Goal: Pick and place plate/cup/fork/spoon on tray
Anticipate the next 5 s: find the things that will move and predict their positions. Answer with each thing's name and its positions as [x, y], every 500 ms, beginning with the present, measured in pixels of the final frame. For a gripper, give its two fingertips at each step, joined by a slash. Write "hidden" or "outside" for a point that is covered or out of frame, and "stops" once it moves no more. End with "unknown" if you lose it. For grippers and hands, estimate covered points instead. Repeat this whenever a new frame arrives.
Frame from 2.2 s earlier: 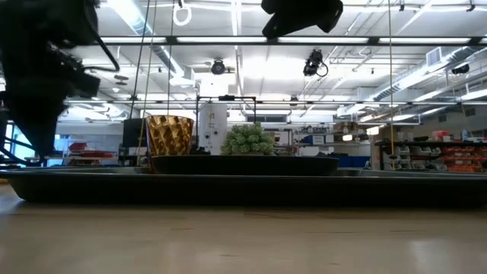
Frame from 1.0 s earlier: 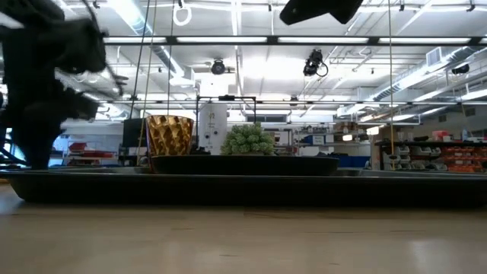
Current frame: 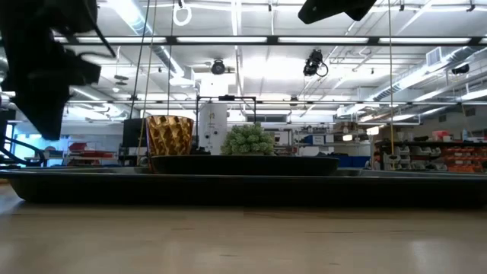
spoon with wooden handle: [34, 180] [34, 180] [34, 180] [36, 166] [42, 135] [63, 135] [108, 162] [109, 167] [111, 173] [113, 177] [113, 177]
robot's left gripper: [48, 137]/[54, 139] [48, 181]/[57, 183] [51, 186]/[55, 187] [52, 186]/[53, 186] [55, 134]/[56, 134] [83, 138]/[85, 137] [135, 167]/[138, 166] [140, 177]/[147, 175] [141, 153]/[154, 147] outside outside
robot's right gripper: outside/[305, 20] outside/[306, 20] outside/[303, 21] outside/[302, 21] outside/[309, 23] outside/[330, 17] outside/[348, 5] outside outside outside outside

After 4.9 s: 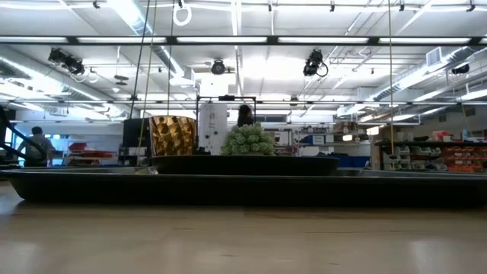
gold faceted cup: [173, 145] [173, 145] [173, 145] [173, 145] [173, 145] [173, 145] [173, 145] [173, 145] [183, 146] [188, 146] [188, 146]
spoon with wooden handle: [113, 177] [113, 177] [113, 177] [113, 177] [113, 177] [113, 177] [113, 177] [113, 177] [123, 176] [129, 176] [129, 176]
fork with orange handle: hidden hidden hidden hidden [27, 118] [51, 157] hidden hidden [119, 176] stops
robot's left gripper: outside outside outside outside outside [114, 152]/[114, 152] [142, 158]/[142, 158] [113, 159]/[113, 159] [110, 187]/[111, 187] [127, 178]/[128, 179] [126, 179]/[126, 180]
robot's right gripper: outside outside outside/[370, 18] outside/[375, 14] outside outside outside outside outside outside outside

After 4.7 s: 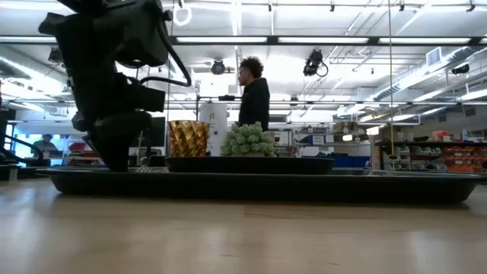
gold faceted cup: [188, 146] [188, 146] [188, 146] [188, 146] [181, 146] [179, 145] [179, 145] [179, 145] [176, 145] [173, 145] [171, 145]
spoon with wooden handle: [129, 176] [129, 176] [129, 176] [129, 176] [125, 176] [123, 176] [121, 176] [119, 176] stops
fork with orange handle: [119, 176] [119, 176] [119, 176] hidden [111, 177] [110, 177] [108, 177] [107, 177] hidden hidden hidden
robot's left gripper: [122, 179]/[123, 179] [125, 171]/[126, 171] [160, 160]/[160, 160] [131, 185]/[131, 185] [163, 162]/[163, 162] [150, 175]/[150, 175] [107, 181]/[107, 180] [95, 158]/[95, 158] [129, 178]/[129, 178] [131, 177]/[131, 178] [112, 186]/[112, 186]

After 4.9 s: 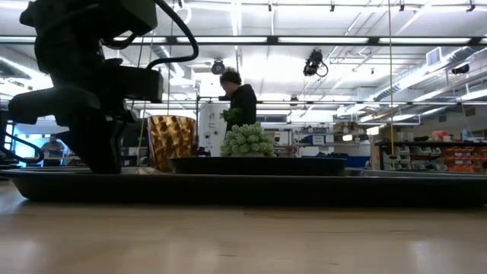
black round plate: [258, 167] [261, 167] [264, 167] [273, 167] stops
robot's left gripper: [113, 187]/[112, 187] [178, 152]/[178, 152] [178, 168]/[178, 168] [187, 165]/[187, 165] [193, 184]/[193, 184] [172, 182]/[172, 182] [115, 178]/[114, 178] [149, 166]/[149, 166] [144, 182]/[144, 182] [152, 177]/[152, 178] [159, 172]/[158, 172]

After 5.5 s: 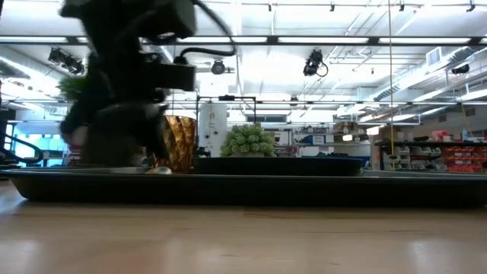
robot's left gripper: [167, 157]/[167, 157] [111, 169]/[111, 170] [124, 171]/[123, 172] [102, 178]/[103, 178] [124, 178]/[124, 179] [136, 167]/[136, 167] [164, 144]/[164, 145] [183, 99]/[183, 99] outside [192, 18]/[192, 18] [167, 22]/[167, 22]
robot's right gripper: outside outside outside outside outside outside outside [341, 53]/[325, 62] outside [299, 37]/[299, 41] [319, 3]/[319, 6]

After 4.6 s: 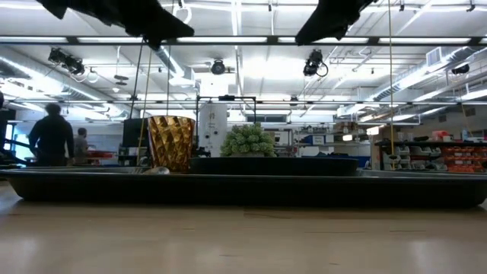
robot's left gripper: [193, 32]/[193, 32] [159, 27]/[159, 26] [152, 38]/[152, 37] [155, 61]/[155, 60] [153, 50]/[153, 50] [150, 38]/[150, 38] [145, 50]/[145, 49] [145, 48]/[145, 47] [145, 44]/[145, 44] [133, 16]/[132, 15] [131, 25]/[130, 24]
robot's right gripper: [298, 39]/[298, 42] [326, 5]/[326, 7] [339, 9]/[339, 13] [344, 38]/[343, 41] [379, 8]/[377, 12] outside outside outside outside/[395, 1] [394, 13]/[391, 16] [390, 25]/[387, 29]

